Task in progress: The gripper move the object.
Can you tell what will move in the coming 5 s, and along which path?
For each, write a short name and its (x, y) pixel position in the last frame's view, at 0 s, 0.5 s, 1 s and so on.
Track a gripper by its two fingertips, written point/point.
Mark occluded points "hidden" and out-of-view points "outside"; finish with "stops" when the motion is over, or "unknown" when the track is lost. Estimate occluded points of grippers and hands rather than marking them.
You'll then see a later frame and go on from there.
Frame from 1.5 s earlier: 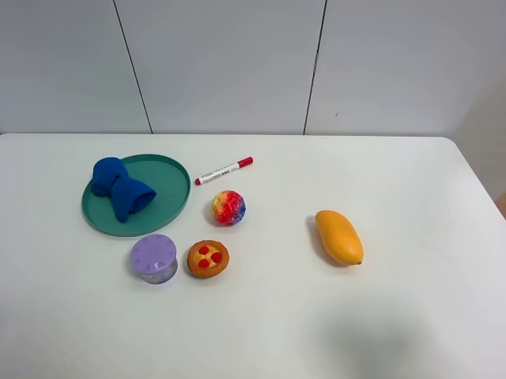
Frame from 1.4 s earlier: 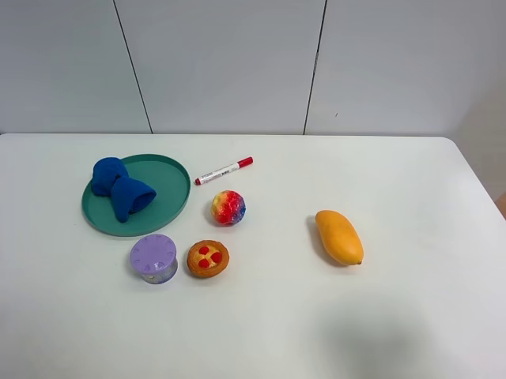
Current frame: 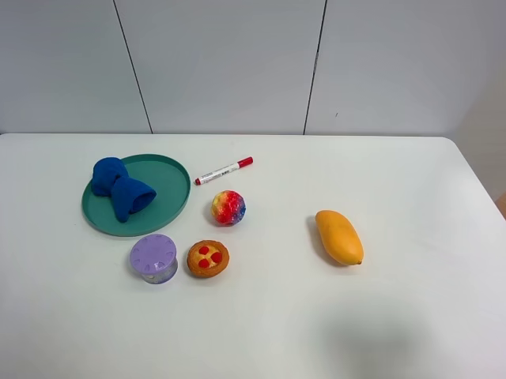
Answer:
purple lidded round container: (153, 259) (153, 259) (153, 259) (153, 259) (153, 259) (153, 259) (153, 259) (153, 259) (153, 259) (150, 234) (147, 200)
black robot gripper: outside outside (89, 150)/(130, 163) (93, 194)/(142, 213) (112, 226)/(162, 243) (125, 234)/(175, 251) (125, 242)/(175, 259) (126, 253)/(173, 272) (130, 257)/(173, 274) (129, 231)/(173, 246) (127, 195)/(172, 211)

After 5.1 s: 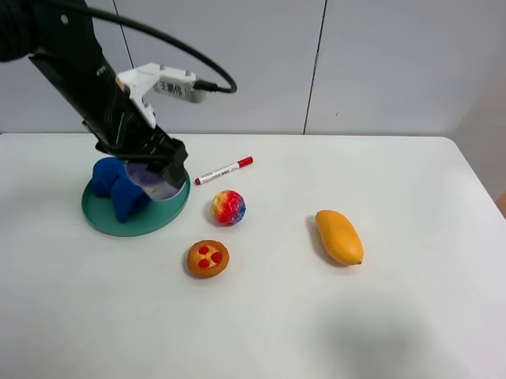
purple lidded round container: (154, 176) (219, 206) (274, 235) (294, 260) (298, 270) (294, 275) stops
black robot gripper: (132, 172)/(179, 188) (199, 200)/(241, 222) (255, 228)/(293, 254) (275, 252)/(311, 280) (279, 262)/(314, 291) (274, 267)/(309, 296) (275, 258)/(315, 292) (295, 227)/(336, 272) outside outside outside

